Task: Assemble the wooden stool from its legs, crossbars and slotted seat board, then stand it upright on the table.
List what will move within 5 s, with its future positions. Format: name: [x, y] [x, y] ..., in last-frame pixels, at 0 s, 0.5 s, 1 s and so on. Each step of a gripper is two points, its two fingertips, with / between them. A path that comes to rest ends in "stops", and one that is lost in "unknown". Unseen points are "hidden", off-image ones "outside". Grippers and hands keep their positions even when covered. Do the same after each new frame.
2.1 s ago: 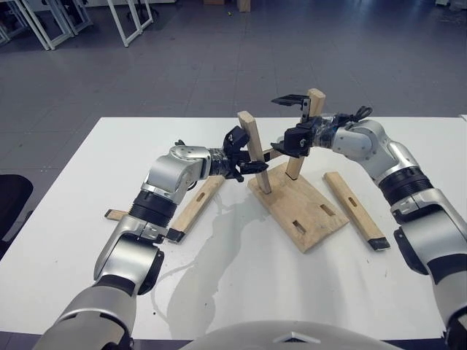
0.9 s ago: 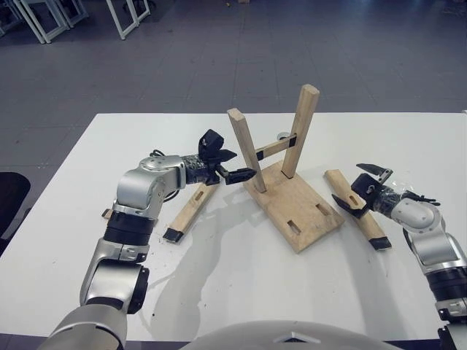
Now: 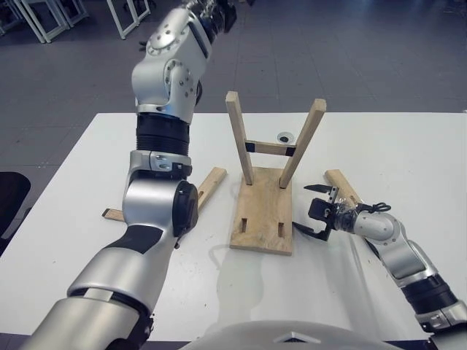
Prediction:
black-tipped wooden crossbar 2: [131, 217] [131, 217] [131, 217] [131, 217] [147, 206] [169, 195] [169, 195] [169, 195] [169, 195] [169, 192] [172, 189]
left gripper: [255, 0]/[226, 0] [260, 62]/[228, 61] [166, 98]/[123, 98] [130, 203]/[101, 203] [153, 193]/[121, 188] [180, 187]/[156, 177] [175, 193]/[166, 170] [163, 203]/[165, 179] [161, 203]/[163, 185] [161, 193]/[161, 186] [164, 182]/[158, 175]
right gripper: [292, 222]/[304, 187] [294, 222]/[306, 187] [311, 170]/[348, 152] [308, 179]/[344, 162] [307, 180]/[344, 163] [307, 181]/[343, 163] [306, 182]/[341, 164] [304, 182]/[339, 164] [301, 183]/[336, 165] [302, 183]/[336, 166] [311, 181]/[347, 166]

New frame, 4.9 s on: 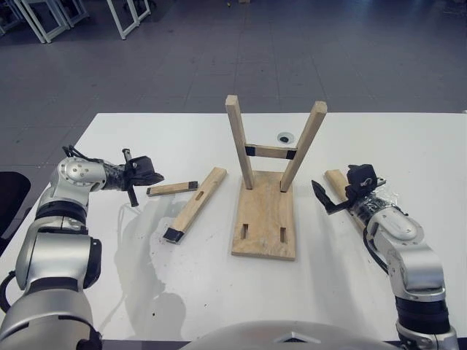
black-tipped wooden crossbar 2: [172, 189] [172, 189] [173, 188] [174, 187] [176, 187] [184, 187] [192, 188] [191, 187] [170, 136] [265, 102] [293, 119]
left gripper: [164, 179]/[158, 174] [163, 194]/[160, 181] [160, 197]/[155, 182] [157, 200]/[149, 184] [158, 203]/[149, 186] [177, 204]/[166, 188] [196, 204]/[184, 190] [194, 193]/[185, 186] [175, 143]/[163, 137] [266, 116]/[252, 103] [293, 133]/[281, 117]
right gripper: [312, 180]/[348, 166] [306, 184]/[341, 168] [303, 186]/[337, 169] [300, 188]/[334, 171] [298, 190]/[331, 172] [297, 190]/[329, 170] [296, 190]/[328, 169] [310, 176]/[344, 162] [312, 143]/[335, 143] [308, 104]/[312, 87] [310, 98]/[311, 83]

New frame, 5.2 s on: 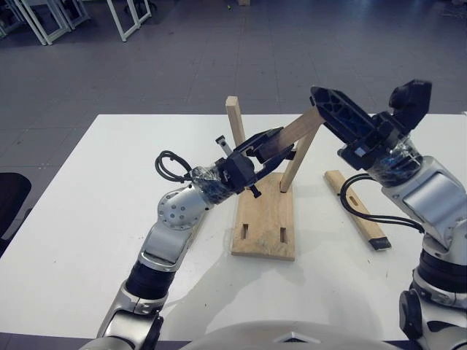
black-tipped wooden crossbar 2: [295, 131] [293, 129] [312, 131] [373, 160] [370, 183] [370, 183] [375, 176] [374, 174] [374, 173] [382, 177] [382, 177]
wooden leg 3: [356, 209] [356, 209] [356, 209] [356, 209] [356, 209] [360, 206] [367, 201] [368, 199] [368, 198] [373, 202] [374, 203]
left gripper: [294, 144]/[283, 128] [289, 148]/[277, 130] [276, 162]/[258, 138] [236, 168]/[219, 153] [241, 173]/[224, 157] [241, 177]/[225, 162] [242, 178]/[226, 164] [237, 177]/[220, 163] [234, 175]/[217, 161] [231, 178]/[215, 166] [228, 185]/[213, 172]
right gripper: [311, 99]/[312, 87] [309, 112]/[316, 107] [328, 113]/[335, 112] [379, 150]/[387, 147] [373, 175]/[381, 171] [372, 175]/[380, 171] [377, 168]/[385, 164] [375, 155]/[383, 152] outside [377, 125]/[392, 123] [398, 100]/[418, 99]

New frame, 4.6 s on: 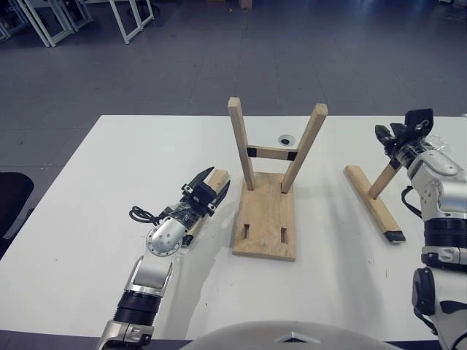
black-tipped wooden crossbar 2: [385, 178] [382, 177] [389, 157] [396, 137] [417, 90] [369, 0] [312, 45] [306, 61] [287, 104] [269, 170] [266, 195]
wooden leg 3: [374, 203] [374, 203] [378, 184] [382, 165] [390, 125] [331, 55] [241, 84] [238, 105] [228, 134] [222, 173] [222, 196]
left gripper: [231, 179]/[215, 167] [228, 186]/[212, 174] [227, 176]/[209, 165] [227, 166]/[207, 157] [231, 142]/[209, 139] [248, 110]/[231, 116] [282, 109]/[263, 112] [278, 126]/[262, 126] [261, 154]/[246, 147] [242, 195]/[226, 176] [239, 215]/[222, 194]
right gripper: [377, 125]/[392, 123] [404, 93]/[425, 93] [395, 120]/[416, 120] [386, 147]/[407, 147] [381, 145]/[405, 147] [346, 98]/[367, 98] [294, 155]/[310, 146] [289, 167]/[303, 157] [290, 196]/[299, 179] [290, 232]/[292, 208] [284, 240]/[284, 216]

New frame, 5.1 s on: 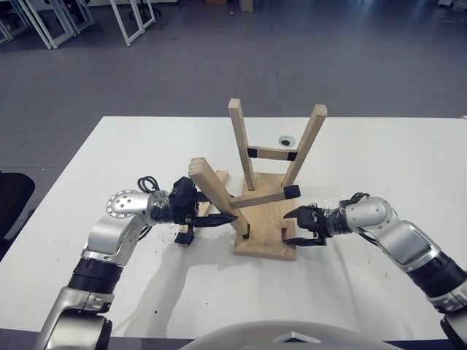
slotted wooden seat board: [266, 216] [271, 214] [282, 207] [293, 194] [290, 187] [289, 185] [284, 181] stops
wooden leg 1: [243, 145] [250, 142] [259, 137] [269, 129] [259, 123] [258, 122] [248, 122] stops
wooden leg 2: [304, 149] [311, 148] [319, 141] [325, 130] [314, 121] [312, 119] [298, 112] [294, 110] stops
black-tipped wooden crossbar 1: [272, 154] [279, 152] [288, 145] [296, 135] [287, 128] [285, 127] [274, 123] stops
black-tipped wooden crossbar 2: [264, 198] [274, 207] [291, 202] [310, 188] [310, 178] [310, 176] [314, 166] stops
wooden leg 3: [221, 198] [231, 199] [249, 196] [270, 186] [272, 180] [272, 179] [281, 175] stops
wooden leg 4: [201, 207] [201, 207] [201, 207] [201, 207] [201, 207] [201, 207] [201, 207] [201, 207] [201, 207] [218, 155] [246, 69]
left gripper: [238, 217]/[221, 197] [245, 220]/[231, 200] [262, 215]/[251, 194] [282, 204]/[273, 184] [272, 211]/[264, 190] [208, 164]/[188, 151] [201, 165]/[179, 157] [212, 197]/[190, 188] [205, 218]/[186, 212] [212, 187]/[194, 184] [230, 124]/[213, 123]
right gripper: [283, 241]/[283, 217] [298, 230]/[302, 209] [305, 143]/[318, 127] [283, 31]/[302, 20] [275, 51]/[294, 39] [217, 35]/[237, 10] [224, 120]/[237, 97] [312, 58]/[332, 55] [349, 65]/[368, 67] [336, 81]/[354, 84] [301, 86]/[318, 87]

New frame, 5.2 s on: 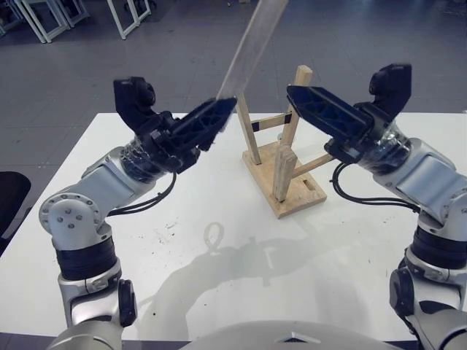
slotted wooden seat board: [283, 179] [283, 179] [283, 179] [272, 182] [260, 184] [254, 184] [258, 182] [261, 181] [264, 178] [268, 176] [271, 174]
wooden leg 1: [245, 122] [245, 122] [245, 122] [245, 120] [244, 117] [246, 115] [250, 114] [255, 113] [260, 111] [267, 109] [271, 108]
wooden leg 2: [294, 110] [294, 110] [294, 110] [295, 117] [296, 124] [298, 127] [301, 126] [304, 124] [309, 123] [314, 122] [318, 122]
black-tipped wooden crossbar 1: [271, 122] [271, 122] [271, 122] [270, 125] [269, 127] [270, 128] [274, 126] [278, 124] [283, 123] [288, 121] [293, 120]
black-tipped wooden crossbar 2: [315, 163] [315, 163] [315, 163] [286, 168] [257, 172] [242, 173] [247, 170] [252, 167] [256, 164] [260, 162] [263, 160]
wooden leg 3: [283, 174] [283, 174] [283, 174] [253, 169] [224, 165] [208, 161] [214, 159] [219, 156] [224, 152] [228, 148] [231, 144]
wooden leg 4: [257, 35] [343, 80] [345, 79] [330, 122] [315, 166] [304, 189] [299, 182] [294, 174] [292, 170] [291, 166] [290, 163]
left gripper: [237, 98]/[220, 99] [268, 155]/[254, 139] [269, 156]/[254, 138] [243, 163]/[228, 150] [218, 170]/[202, 161] [197, 163]/[179, 156] [181, 134]/[159, 125] [165, 106]/[140, 94] [200, 120]/[179, 101] [247, 146]/[234, 118] [285, 166]/[277, 131]
right gripper: [287, 87]/[304, 88] [282, 114]/[270, 112] [278, 121]/[274, 115] [278, 155]/[278, 146] [278, 189]/[283, 177] [277, 206]/[285, 193] [274, 199]/[284, 185] [272, 191]/[283, 177] [273, 188]/[283, 173] [275, 185]/[283, 170] [277, 183]/[283, 167]

